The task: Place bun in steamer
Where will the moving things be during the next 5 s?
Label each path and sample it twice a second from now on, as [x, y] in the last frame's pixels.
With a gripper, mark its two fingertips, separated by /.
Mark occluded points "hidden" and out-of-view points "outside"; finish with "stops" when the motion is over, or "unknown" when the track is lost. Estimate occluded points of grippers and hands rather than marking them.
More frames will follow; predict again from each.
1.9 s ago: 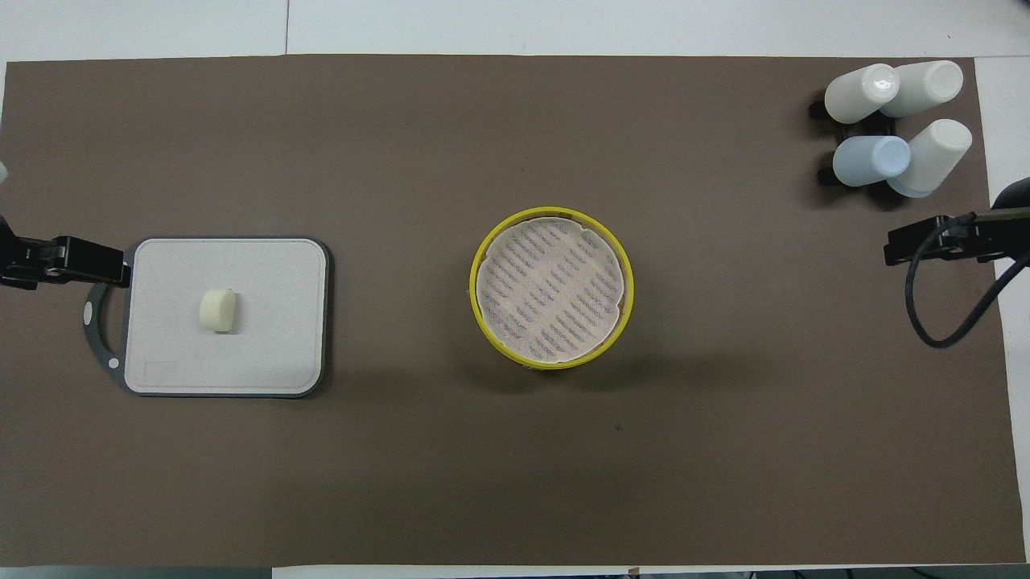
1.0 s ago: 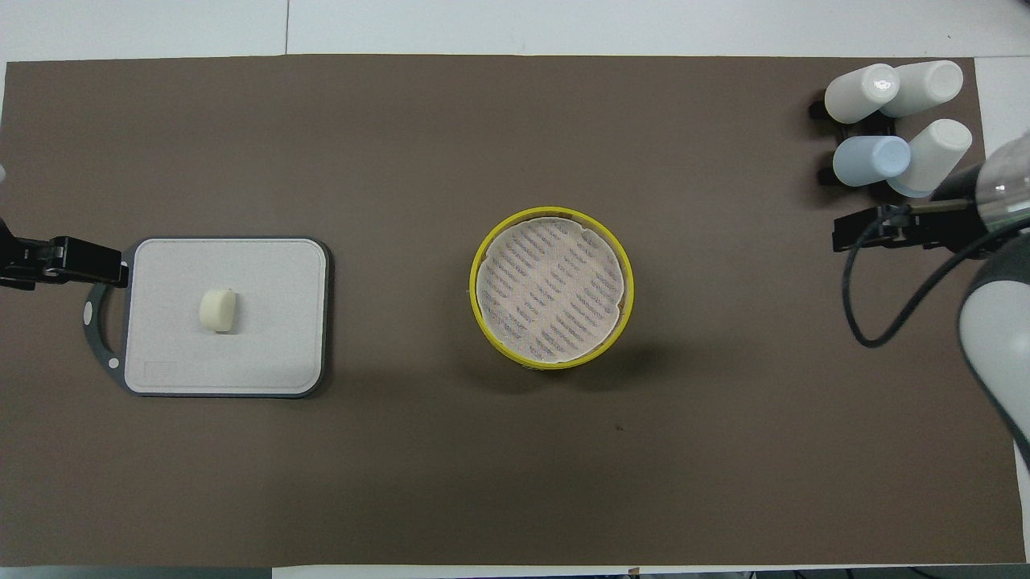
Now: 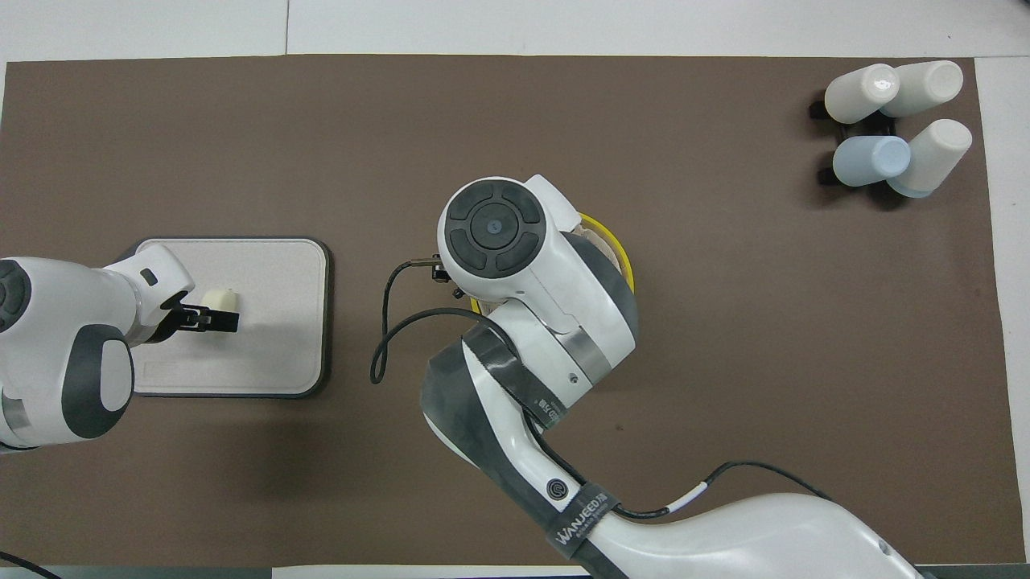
white bun: [219, 310] [219, 310] [200, 303] [166, 255] hidden hidden hidden [538, 288] [538, 288] hidden hidden
yellow-rimmed steamer lid: [552, 288] [552, 288] [556, 289] hidden hidden [914, 168] [909, 177] [906, 175] hidden [551, 279] [553, 283]
robot's left gripper: [227, 319]/[169, 314] [230, 317]/[182, 313] [206, 314]/[184, 312] [170, 267]/[144, 270] [438, 246]/[412, 254] [546, 293]/[525, 299] [558, 286]/[515, 300] [429, 240]/[363, 266] [184, 251]/[102, 269] [156, 278]/[70, 291] [146, 285]/[60, 296]
robot's right gripper: [525, 276]/[467, 275] [501, 278]/[450, 275] [478, 283]/[473, 283] [601, 204]/[595, 205] [824, 160]/[817, 160] [839, 175]/[833, 175] [834, 181]/[828, 181] [777, 177]/[771, 177] [533, 251]/[527, 250] [473, 267]/[468, 266] [479, 273]/[474, 272]

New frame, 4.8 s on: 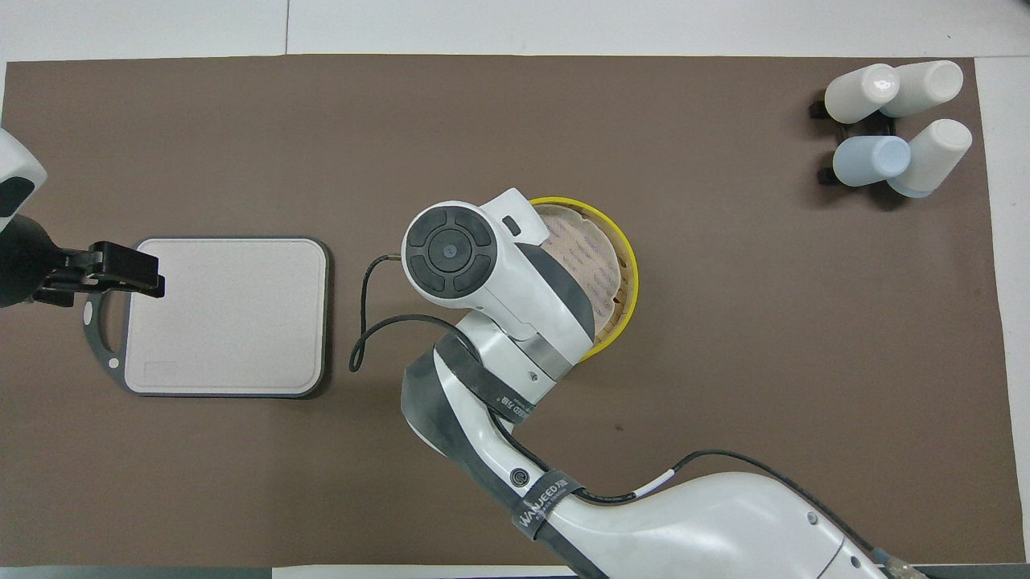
robot's left gripper: [154, 285]/[68, 295] [138, 285]/[53, 296] [138, 284]/[52, 295] [132, 282]/[44, 291] [129, 280]/[40, 290] [134, 278]/[46, 286] stops
robot's right gripper: [478, 269]/[472, 268] [479, 276]/[474, 275] [473, 282]/[468, 281] [477, 278]/[471, 277] [500, 285]/[460, 280] [693, 208]/[615, 215] [923, 220]/[834, 228] [947, 264]/[863, 262] [978, 254]/[891, 259] stops

